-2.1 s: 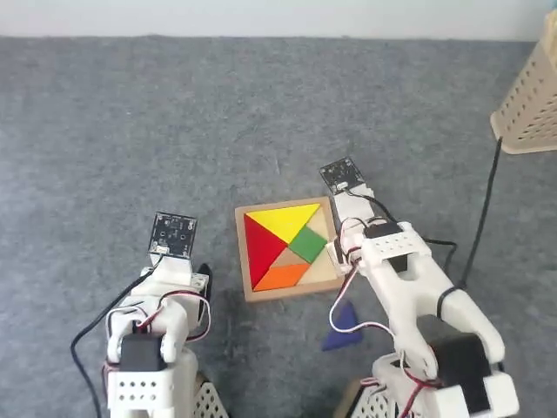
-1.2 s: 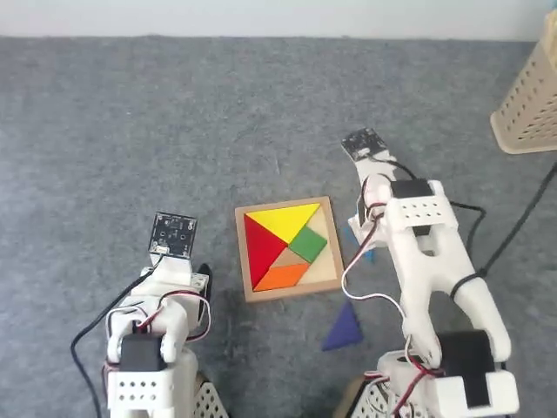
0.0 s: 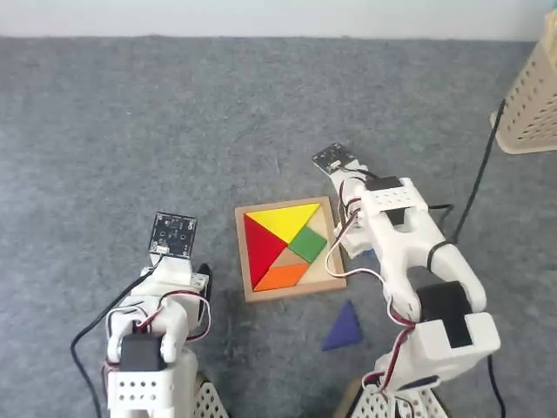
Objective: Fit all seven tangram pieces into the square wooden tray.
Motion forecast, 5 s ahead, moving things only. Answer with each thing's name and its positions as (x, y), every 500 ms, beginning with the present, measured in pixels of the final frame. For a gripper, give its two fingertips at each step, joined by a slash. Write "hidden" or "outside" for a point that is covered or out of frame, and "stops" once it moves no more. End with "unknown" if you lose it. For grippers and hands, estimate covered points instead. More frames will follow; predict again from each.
right gripper: (352, 245)/(371, 235) (355, 236)/(376, 229) (359, 228)/(380, 222) (353, 236)/(373, 228) (350, 242)/(369, 232) (353, 240)/(373, 230) (351, 226)/(371, 217) (347, 230)/(366, 221) (342, 238)/(361, 229) (335, 247)/(354, 236) (344, 247)/(363, 237)

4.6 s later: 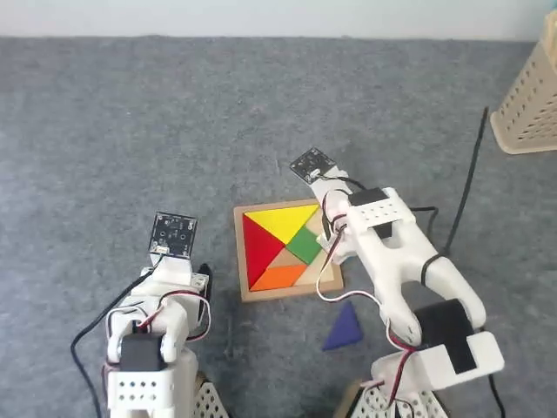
small light blue triangle: hidden hidden hidden (367, 252) (366, 254) hidden (366, 260) (356, 245) (339, 222) hidden hidden
right gripper: (333, 248)/(352, 238) (347, 247)/(366, 237) (356, 246)/(376, 238) (356, 248)/(376, 240) (351, 255)/(372, 247) (354, 261)/(373, 254) (358, 257)/(375, 251) (348, 243)/(364, 237) (321, 230)/(337, 222) (298, 244)/(312, 234) (307, 237)/(323, 228)

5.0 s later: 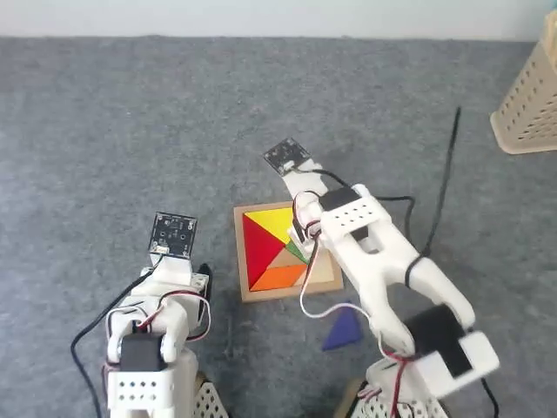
right gripper: (307, 237)/(323, 228) (313, 233)/(328, 225) (315, 230)/(331, 222) (308, 228)/(323, 219) (306, 228)/(322, 219) (306, 228)/(322, 219) (304, 228)/(319, 219) (298, 229)/(313, 219) (297, 230)/(313, 220) (302, 232)/(318, 222) (312, 233)/(327, 225)

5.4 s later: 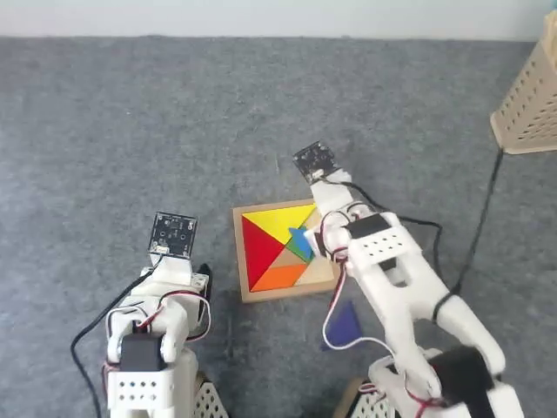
right gripper: (320, 234)/(335, 226) (310, 253)/(324, 244) (288, 244)/(301, 233) (300, 238)/(314, 229) (310, 236)/(324, 227) (314, 237)/(328, 228) (318, 238)/(332, 229) (312, 237)/(326, 228) (299, 257)/(312, 247) (301, 251)/(314, 241) (298, 250)/(312, 239)

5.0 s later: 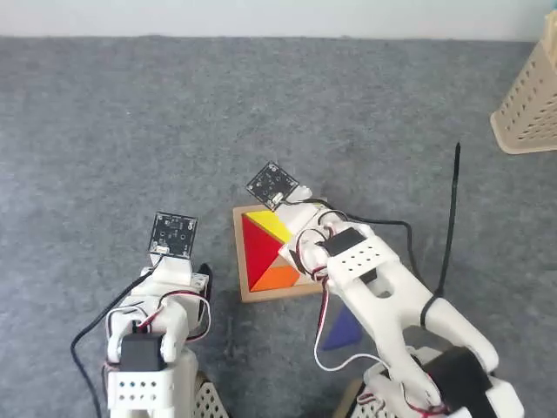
right gripper: (298, 250)/(312, 239) (303, 241)/(316, 232) (312, 220)/(326, 212) (314, 231)/(327, 223) (316, 239)/(330, 230) (319, 236)/(333, 228) (323, 233)/(337, 226) (321, 231)/(335, 223) (316, 232)/(330, 224) (313, 238)/(327, 229) (309, 246)/(323, 237)

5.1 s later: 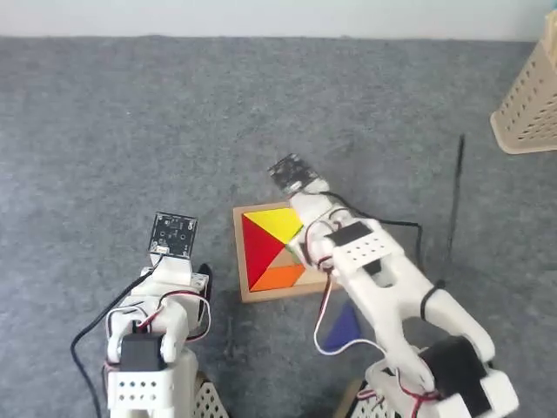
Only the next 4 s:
right gripper: (308, 247)/(322, 239) (301, 247)/(314, 237) (298, 236)/(311, 226) (307, 237)/(318, 226) (320, 271)/(326, 257) (334, 305)/(334, 288) (343, 322)/(338, 302) (346, 332)/(338, 310) (340, 327)/(336, 303)

